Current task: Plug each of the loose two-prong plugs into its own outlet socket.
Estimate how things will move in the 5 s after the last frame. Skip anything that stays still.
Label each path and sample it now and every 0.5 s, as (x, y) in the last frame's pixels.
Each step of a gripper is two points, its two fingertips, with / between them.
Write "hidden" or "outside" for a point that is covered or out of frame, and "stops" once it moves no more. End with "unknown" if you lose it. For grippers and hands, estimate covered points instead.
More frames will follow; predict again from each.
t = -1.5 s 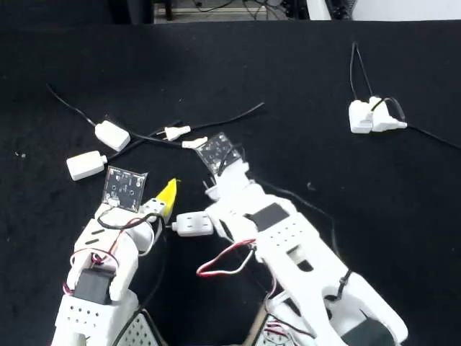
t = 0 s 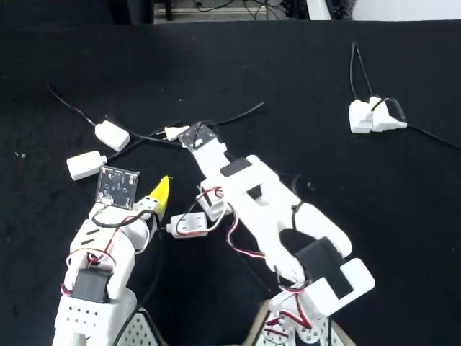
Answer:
white outlet socket with black cord: (188, 225) (188, 225) (188, 225) (188, 225) (189, 226) (189, 225) (188, 214) (187, 208) stops
white two-prong plug with black cord: (208, 202) (232, 187) (255, 172) (255, 172) (255, 172) (255, 172) (255, 172) (251, 173) (246, 174) (205, 192) (187, 198)
left gripper: (168, 177)/(140, 173) (174, 204)/(156, 193) (180, 232)/(171, 213) (179, 230)/(173, 213) (174, 215)/(165, 208) (179, 236)/(173, 217) (179, 229)/(172, 210) (174, 219)/(164, 204) (169, 210)/(156, 198) (158, 171)/(124, 170) (156, 169)/(120, 170)
right gripper: (204, 206)/(215, 198) (227, 191)/(238, 185) (249, 176)/(262, 172) (249, 176)/(262, 172) (249, 176)/(262, 172) (249, 176)/(262, 172) (249, 176)/(262, 172) (245, 177)/(258, 172) (241, 178)/(253, 173) (201, 197)/(211, 188) (184, 204)/(194, 194)

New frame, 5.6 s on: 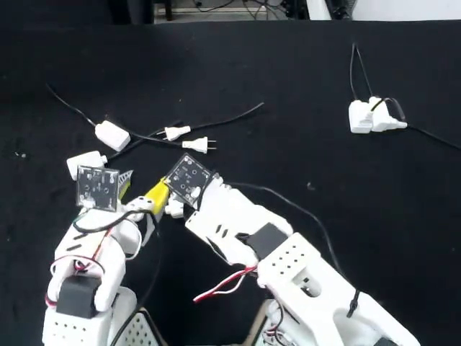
white two-prong plug with black cord: (183, 200) (184, 199) (184, 197) (184, 196) (185, 196) (190, 190) (196, 186) (203, 188) (222, 182) stops
left gripper: (165, 178)/(133, 171) (167, 182)/(136, 174) (170, 185)/(140, 178) (172, 187)/(143, 180) (172, 186)/(144, 180) (167, 183)/(136, 178) (158, 178)/(123, 176) stops
right gripper: (180, 205)/(189, 195) (181, 205)/(190, 195) (182, 204)/(191, 194) (182, 203)/(192, 193) (183, 202)/(192, 192) (188, 197)/(197, 187) (194, 192)/(203, 182) (200, 194)/(210, 185) (218, 187)/(229, 180) stops

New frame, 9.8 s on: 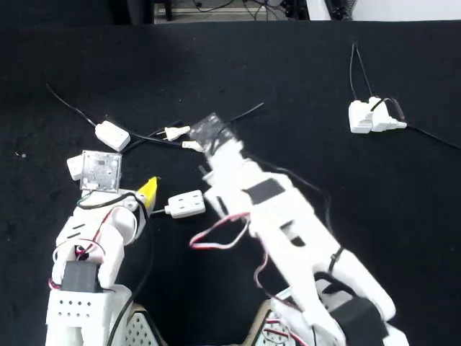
white two-prong plug with black cord: (214, 182) (183, 196) (183, 193) (183, 193) (184, 190) (182, 188) (183, 187) (183, 185) (184, 184) (184, 183) (191, 180)
left gripper: (156, 177)/(120, 174) (153, 155)/(118, 157) (168, 167)/(133, 167) (169, 169)/(135, 167) (170, 168)/(135, 166) (168, 167)/(134, 165) (169, 170)/(135, 167) (170, 172)/(136, 168) (171, 174)/(137, 170) (170, 176)/(136, 171) (144, 169)/(110, 172)
right gripper: (210, 187)/(221, 180) (180, 202)/(189, 192) (181, 200)/(190, 190) (181, 200)/(190, 190) (182, 197)/(191, 187) (181, 195)/(189, 185) (181, 194)/(190, 184) (181, 193)/(190, 182) (181, 192)/(190, 181) (181, 191)/(190, 180) (189, 188)/(198, 177)

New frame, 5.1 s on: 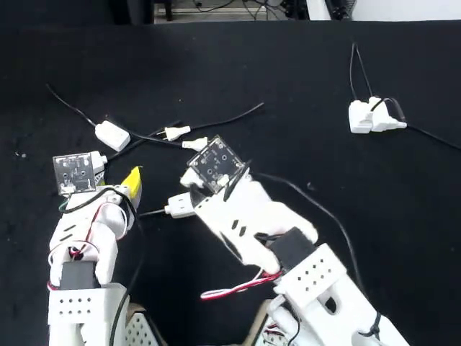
white two-prong plug with black cord: (193, 180) hidden hidden hidden hidden hidden hidden hidden hidden (182, 197) (181, 197)
left gripper: (138, 167)/(104, 172) (135, 169)/(102, 175) (128, 202)/(94, 195) (126, 203)/(92, 195) stops
right gripper: (191, 187)/(200, 177) (194, 196)/(200, 184) (193, 196)/(195, 183) (194, 194)/(196, 181) (194, 192)/(196, 180) (194, 193)/(195, 180) (193, 194)/(195, 181) (191, 196)/(193, 183) (187, 199)/(190, 187) (183, 203)/(187, 190) (182, 202)/(187, 190)

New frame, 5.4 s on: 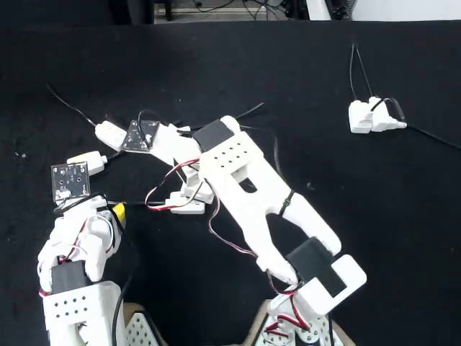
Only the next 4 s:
white two-prong plug with black cord: (181, 196) (181, 190) (212, 184) (209, 182) (213, 180) (215, 179) (215, 178) (215, 179) (219, 184)
right gripper: (181, 201)/(187, 190) (181, 197)/(187, 185) (211, 190)/(216, 178) (209, 189)/(214, 177) (212, 186)/(218, 174) (215, 185)/(219, 173) (215, 185)/(219, 172) (215, 186)/(218, 173) (218, 190)/(222, 178)

